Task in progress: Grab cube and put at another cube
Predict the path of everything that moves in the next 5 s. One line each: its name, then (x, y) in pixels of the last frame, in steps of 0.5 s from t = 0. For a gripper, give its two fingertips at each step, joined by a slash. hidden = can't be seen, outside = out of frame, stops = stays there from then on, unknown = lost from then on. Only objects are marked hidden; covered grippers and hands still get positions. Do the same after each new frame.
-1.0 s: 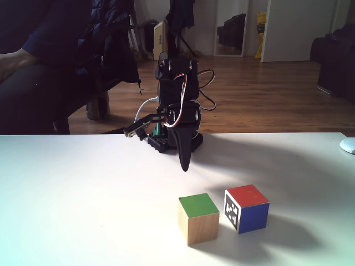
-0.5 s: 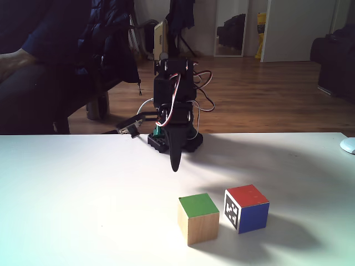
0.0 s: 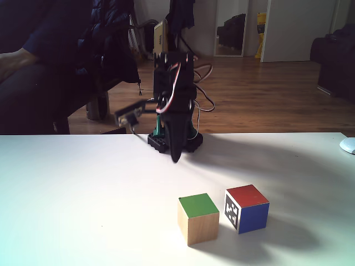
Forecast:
wooden cube with green top: (199, 218) (199, 218) (199, 218) (199, 218) (199, 218) (198, 217) (198, 216) (204, 203) (232, 154) (241, 156) (244, 174)
gripper: (177, 165)/(177, 164) (193, 151)/(198, 149) (200, 172)/(212, 183) (201, 186)/(215, 206) (198, 203)/(211, 231) (198, 216)/(210, 249) (198, 222)/(205, 244) (200, 209)/(207, 229) (229, 157)/(241, 170) (239, 160)/(252, 173) (240, 179)/(252, 196)

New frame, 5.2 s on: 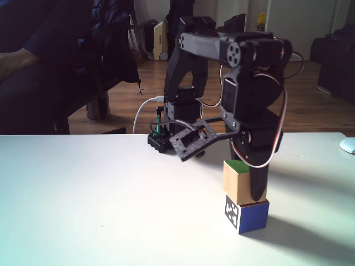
wooden cube with green top: (245, 181) (252, 180) (254, 183) stops
gripper: (242, 181)/(254, 199) (249, 180)/(261, 198) (248, 189)/(263, 214) (245, 187)/(261, 218) (248, 178)/(266, 208) (247, 177)/(268, 214) (254, 162)/(279, 193) (237, 128)/(256, 143) (200, 113)/(202, 107) (191, 139)/(191, 138) (188, 169)/(188, 169)

